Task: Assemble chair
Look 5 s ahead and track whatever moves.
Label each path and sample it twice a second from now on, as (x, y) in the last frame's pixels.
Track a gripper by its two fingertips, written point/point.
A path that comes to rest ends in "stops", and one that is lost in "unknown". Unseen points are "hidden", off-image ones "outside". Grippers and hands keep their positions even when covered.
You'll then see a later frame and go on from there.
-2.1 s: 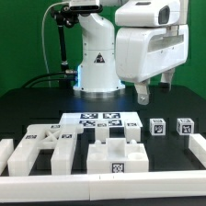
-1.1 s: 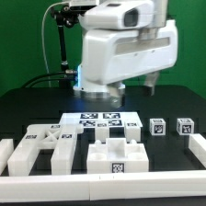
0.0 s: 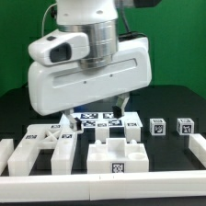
white chair seat: (117, 158) (117, 158) (117, 158) (117, 158) (126, 156) (134, 154) (137, 155) (179, 159) (182, 162) (182, 163) (181, 163)
gripper: (80, 129)/(114, 118) (76, 134)/(114, 126) (81, 149)/(120, 144) (85, 160)/(121, 155) (91, 160)/(118, 155) (104, 158)/(106, 157) (109, 158)/(111, 157) (149, 161)/(151, 161) (152, 162)/(154, 162) (151, 166)/(153, 166) (136, 166)/(168, 166)

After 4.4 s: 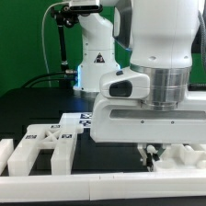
gripper: (151, 166)/(153, 166) (142, 166)/(162, 166) (132, 166)/(172, 166) (131, 154)/(171, 154) (128, 140)/(168, 140) (122, 122)/(158, 122) (119, 120)/(153, 121) (124, 118)/(156, 118) (127, 124)/(157, 125) (124, 127)/(154, 128) (118, 132)/(148, 133)

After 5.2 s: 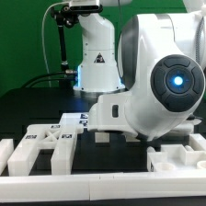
white chair leg: (132, 130) (133, 130) (139, 117) (142, 106) (169, 103) (197, 101) (204, 107) (204, 117) (204, 127) (204, 136) (204, 144)
gripper: (123, 132)/(143, 133) (126, 132)/(139, 133) (136, 111)/(150, 112) (135, 109)/(150, 109) (167, 78)/(185, 77) (188, 93)/outside outside (201, 109)/outside (202, 122)/outside (202, 129)/outside (202, 135)/outside

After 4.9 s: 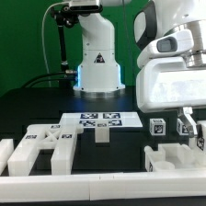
gripper: (202, 135)/outside (198, 136)/outside (191, 137)/outside (191, 125)/outside (191, 131)/outside (191, 138)/outside (199, 136)/outside (200, 135)/outside (202, 136)/outside (197, 135)/outside (191, 140)/outside

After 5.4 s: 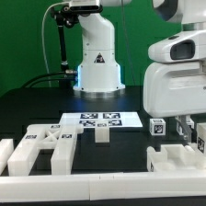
gripper: (195, 141)/outside (203, 139)/outside (197, 139)/outside (203, 136)/outside (201, 135)/outside (193, 141)/outside (202, 140)/outside (203, 139)/outside (196, 140)/outside outside (195, 139)/outside

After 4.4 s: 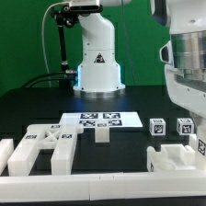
white chair seat: (181, 163) (181, 163) (181, 163) (181, 163) (181, 163) (181, 163) (181, 163) (179, 162) (176, 161) stops
white chair leg: (204, 147) (204, 147) (204, 147) (204, 147) (204, 147) (204, 147) (204, 148) (203, 147) (200, 148) (197, 148) (197, 148)
gripper: outside (200, 138)/outside (193, 140)/outside (193, 146)/outside (203, 144)/outside (201, 143)/outside (204, 141)/outside (204, 142)/outside (204, 141)/(204, 147) (204, 127)/outside (199, 110)/outside

